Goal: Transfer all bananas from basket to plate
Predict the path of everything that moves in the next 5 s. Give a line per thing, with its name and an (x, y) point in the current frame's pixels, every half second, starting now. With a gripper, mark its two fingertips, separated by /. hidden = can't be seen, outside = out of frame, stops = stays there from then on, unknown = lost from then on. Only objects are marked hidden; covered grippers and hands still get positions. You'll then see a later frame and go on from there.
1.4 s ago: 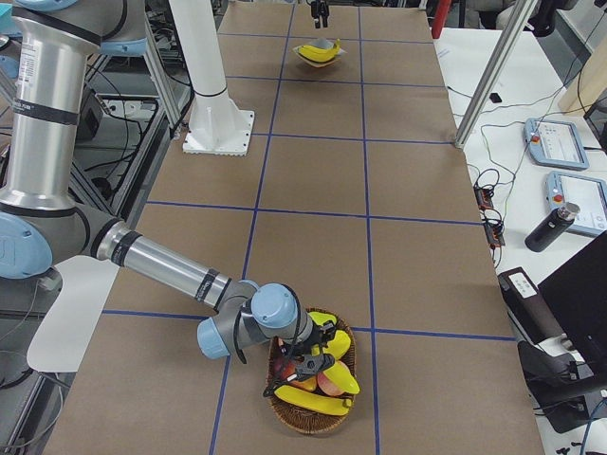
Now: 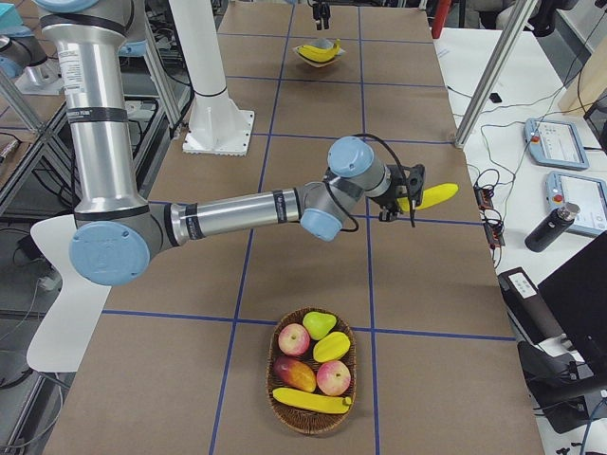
yellow banana: (426, 198) (412, 164) (399, 130) (386, 107) (373, 98) (360, 89) (358, 85) (356, 83) stops
robot's left gripper: (328, 32)/(321, 33) (333, 33)/(325, 33) (345, 33)/(339, 30) (352, 37)/(353, 31) (356, 53)/(362, 43) (365, 62)/(374, 51) (368, 70)/(378, 60) (364, 76)/(373, 66) (361, 81)/(369, 72) stops
robot's right gripper: (403, 200)/(400, 214) (403, 136)/(405, 148) (387, 119)/(388, 130) (364, 106)/(366, 116) (354, 100)/(355, 108) (348, 96)/(350, 103) (347, 92)/(349, 100) stops

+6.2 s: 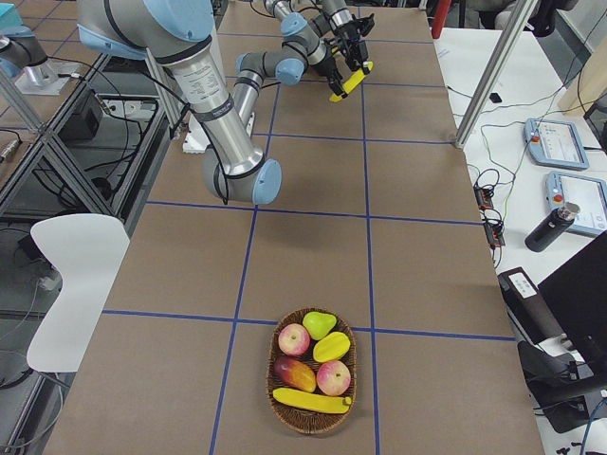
yellow banana: (352, 82) (346, 77) (339, 71) (330, 66) (324, 61) (320, 56) (318, 53) stops
robot's left gripper: (365, 81)/(369, 77) (364, 79)/(367, 76) (352, 68)/(354, 65) (337, 62)/(339, 63) (328, 55)/(330, 58) (324, 48)/(326, 53) (323, 49)/(325, 56) (325, 45)/(326, 60) (332, 36)/(332, 50) (332, 31)/(332, 43) (333, 31)/(332, 42)
robot's right gripper: (342, 81)/(346, 97) (358, 83)/(364, 100) (378, 104)/(387, 121) (387, 124)/(399, 141) (388, 129)/(401, 146) (388, 130)/(401, 148) (389, 132)/(402, 149) (390, 132)/(402, 150) (386, 141)/(399, 159) (389, 168)/(403, 187) (376, 215)/(395, 238)

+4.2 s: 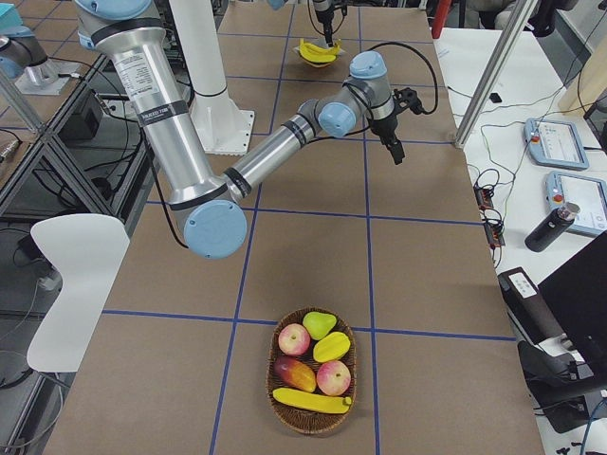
robot's right gripper: (387, 150)/(399, 169) (386, 183)/(403, 204) (370, 242)/(389, 268) (365, 309)/(376, 344) (359, 351)/(366, 388) (349, 373)/(354, 405) (345, 387)/(348, 411) (343, 392)/(347, 415) (347, 389)/(350, 407) (350, 388)/(353, 405) (349, 394)/(351, 401)

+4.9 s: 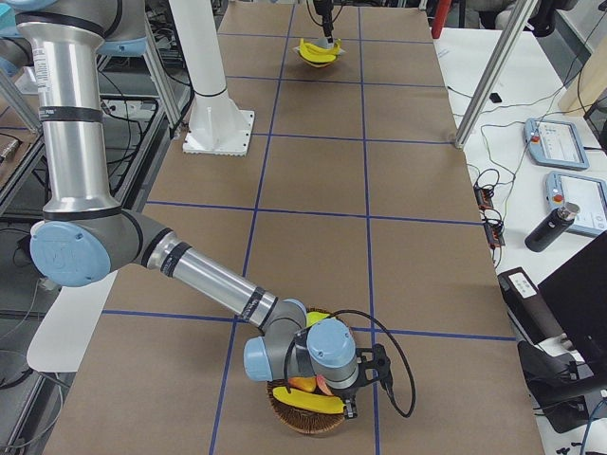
yellow banana: (310, 401) (314, 400) (320, 400) (334, 379) (356, 336) (378, 292) (388, 243) (379, 186) (369, 128) (353, 99) (340, 80)
robot's left gripper: (333, 33)/(332, 45) (333, 33)/(332, 45) (333, 34)/(333, 45) (333, 34)/(332, 45) (333, 34)/(333, 45) (333, 34)/(333, 45) (335, 35)/(334, 46) (342, 42)/(345, 50) (345, 44)/(346, 48) (337, 50)/(335, 50) (330, 55)/(328, 55)
robot's right gripper: (349, 392)/(351, 404) (353, 390)/(355, 398) (362, 385)/(364, 392) (370, 391)/(372, 398) (398, 371)/(400, 378) (426, 306)/(427, 313) (431, 222)/(431, 228) (416, 149)/(415, 154) (392, 111)/(392, 116) (374, 84)/(374, 89) (360, 65)/(361, 70)

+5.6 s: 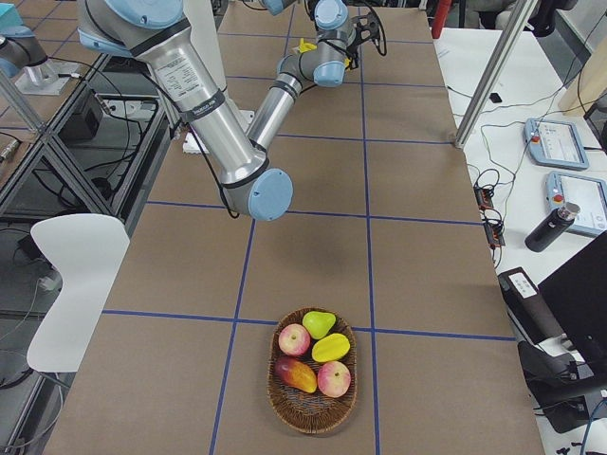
yellow banana: (331, 64) (330, 62) (330, 61) (329, 61) (328, 61) (326, 60) (324, 58) (321, 57) (322, 51) (323, 44) (324, 40)
robot's left gripper: (327, 58)/(330, 56) (323, 60)/(328, 57) (317, 64)/(320, 60) (316, 65)/(319, 62) (316, 66)/(319, 64) (317, 67)/(319, 66) (317, 67)/(319, 66) (317, 68)/(319, 67) (314, 61)/(315, 61) (318, 48)/(317, 50) (319, 36)/(315, 40)
robot's right gripper: (356, 55)/(357, 60) (357, 51)/(358, 56) (357, 50)/(358, 55) (357, 49)/(358, 54) (355, 48)/(357, 53) (355, 46)/(356, 51) (353, 34)/(359, 57) (366, 52)/(371, 78) (390, 91)/(396, 115) (402, 126)/(410, 149) (408, 152)/(420, 176)

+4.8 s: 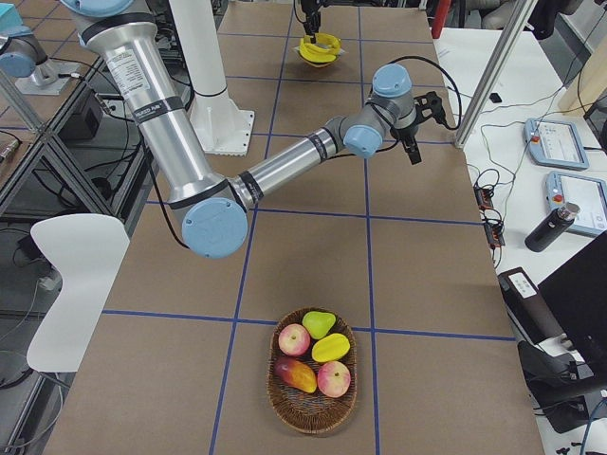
robot's left gripper: (319, 42)/(315, 46) (321, 33)/(315, 36) (324, 39)/(318, 42) (325, 42)/(318, 45) (330, 35)/(317, 42) (337, 13)/(329, 20) outside/(333, 0) outside outside outside outside
robot's right gripper: (405, 138)/(415, 162) (410, 176)/(424, 201) (403, 208)/(419, 235) (403, 211)/(419, 238) (404, 211)/(420, 238) (402, 220)/(416, 249) (390, 250)/(399, 281) (369, 283)/(379, 317) (366, 287)/(374, 321) (366, 285)/(374, 318) (368, 280)/(376, 314)

